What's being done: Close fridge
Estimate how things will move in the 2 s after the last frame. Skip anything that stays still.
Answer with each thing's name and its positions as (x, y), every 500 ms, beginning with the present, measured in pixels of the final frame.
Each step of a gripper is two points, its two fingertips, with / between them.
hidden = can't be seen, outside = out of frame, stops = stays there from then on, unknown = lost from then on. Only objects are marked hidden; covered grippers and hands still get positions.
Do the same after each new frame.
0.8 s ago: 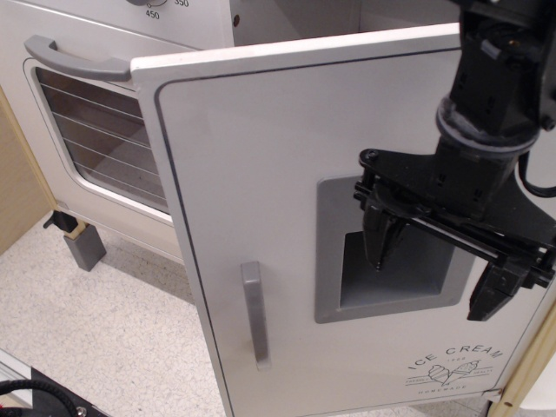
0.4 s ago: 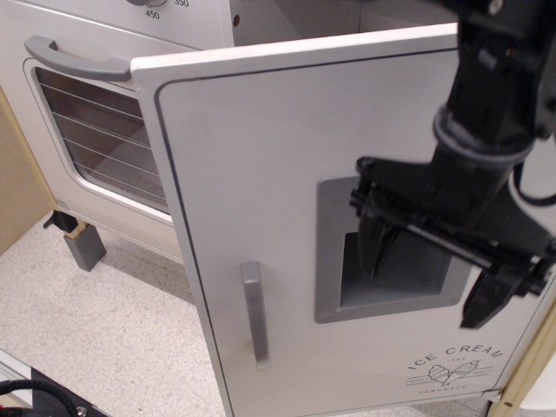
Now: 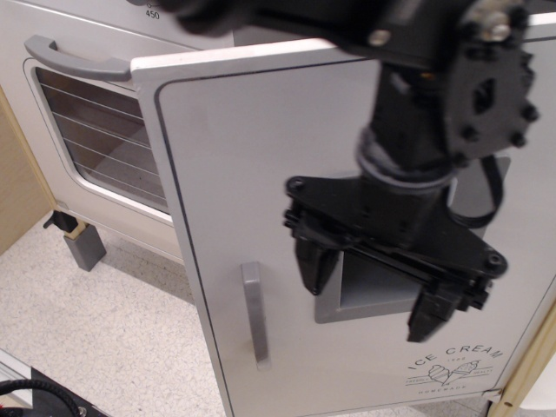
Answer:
white toy fridge door: (356, 217) (356, 214) (365, 194) (381, 175) (393, 165)
black robot gripper: (314, 294)/(415, 341) (265, 241)/(362, 272) (248, 191)/(332, 217) (243, 149)/(320, 169) (249, 111)/(324, 125)

